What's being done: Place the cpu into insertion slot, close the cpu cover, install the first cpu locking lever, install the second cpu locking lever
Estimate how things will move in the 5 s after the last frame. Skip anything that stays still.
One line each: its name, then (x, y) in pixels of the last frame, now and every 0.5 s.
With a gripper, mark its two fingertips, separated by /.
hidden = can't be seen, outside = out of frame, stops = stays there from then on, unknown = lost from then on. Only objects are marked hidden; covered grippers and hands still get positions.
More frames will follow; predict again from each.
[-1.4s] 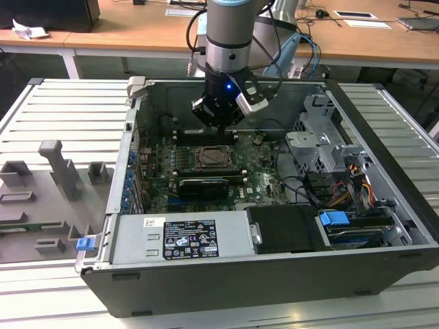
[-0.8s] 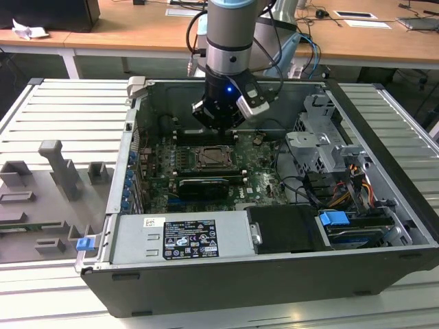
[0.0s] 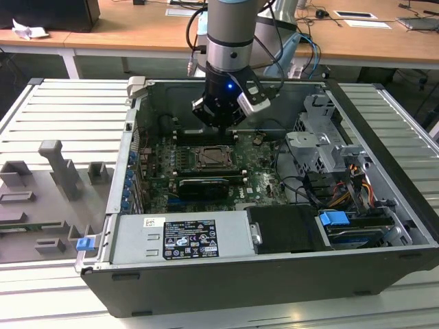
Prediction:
gripper: (221, 141)/(220, 141) (221, 141)/(221, 141) (221, 142)/(221, 142) (221, 142)/(221, 142) (221, 143)/(221, 143) (221, 144)/(221, 144) (221, 143)/(221, 143) (222, 144)/(221, 144) (222, 150)/(222, 150) (222, 159)/(222, 159) (220, 161)/(220, 161)

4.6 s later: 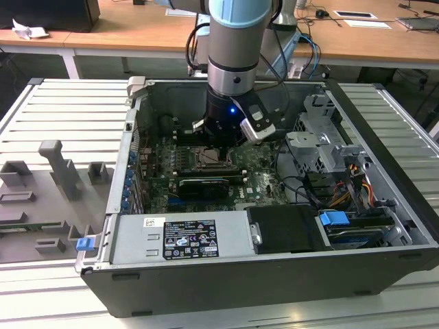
metal cpu locking lever: (213, 160) (213, 160) (213, 164) (212, 165) (212, 167) stops
gripper: (222, 160)/(222, 160) (219, 161)/(219, 161) (211, 163)/(210, 163) (209, 166)/(208, 166) (207, 167)/(207, 167) (203, 167)/(202, 167) (199, 168)/(199, 168) (198, 170)/(198, 170) stops

